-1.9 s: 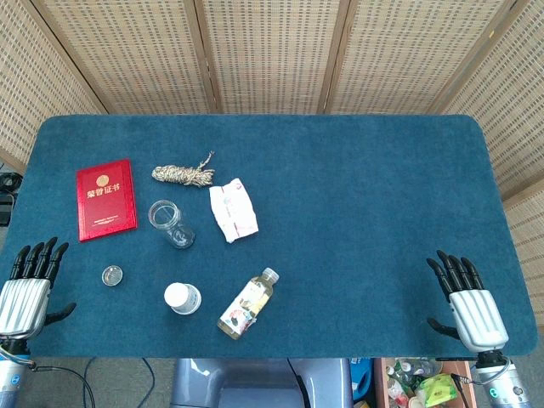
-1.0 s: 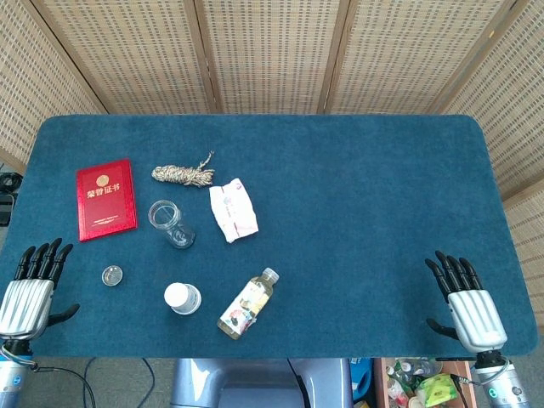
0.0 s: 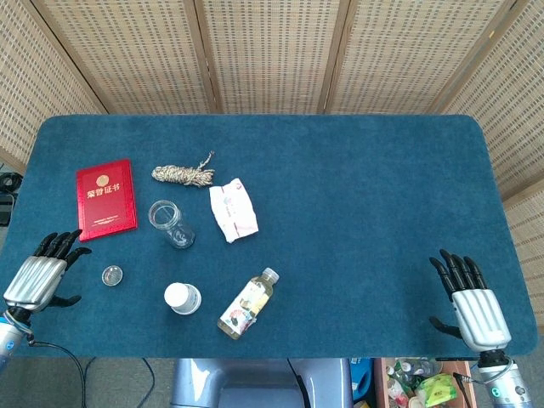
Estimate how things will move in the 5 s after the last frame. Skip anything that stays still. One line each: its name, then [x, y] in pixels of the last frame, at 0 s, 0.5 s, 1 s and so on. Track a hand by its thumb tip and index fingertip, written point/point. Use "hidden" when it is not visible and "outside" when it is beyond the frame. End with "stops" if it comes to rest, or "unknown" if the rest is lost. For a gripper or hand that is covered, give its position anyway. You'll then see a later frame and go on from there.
left robot hand: [81, 298]/[91, 252] [88, 283]/[98, 252] [97, 284]/[105, 261] [103, 280]/[110, 265] [107, 279]/[111, 267] [109, 277]/[112, 267] [110, 276]/[113, 268] [110, 276]/[112, 270] [110, 276]/[111, 271] [109, 274]/[109, 270] [110, 269]/[110, 264]

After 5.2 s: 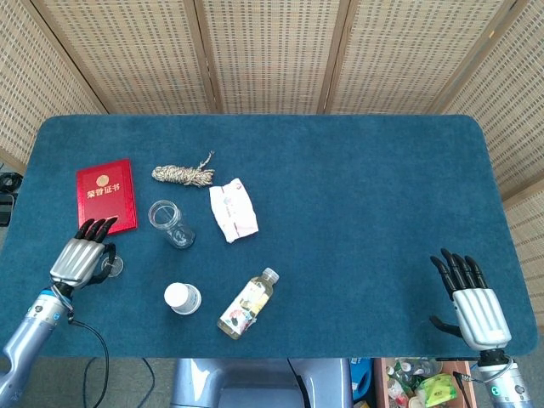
small round metal tea strainer: [112, 266] [115, 246] [130, 219] [152, 210] [159, 212] [162, 212] stops
left robot hand: [110, 266]/[110, 261] [112, 245]/[113, 240] [127, 218]/[128, 212] [150, 208]/[151, 203] [158, 210]/[159, 206] [161, 211]/[162, 207] [160, 211]/[161, 207] [160, 207]/[168, 190] [161, 208]/[170, 186] [144, 224]/[156, 170] [113, 257]/[122, 201]

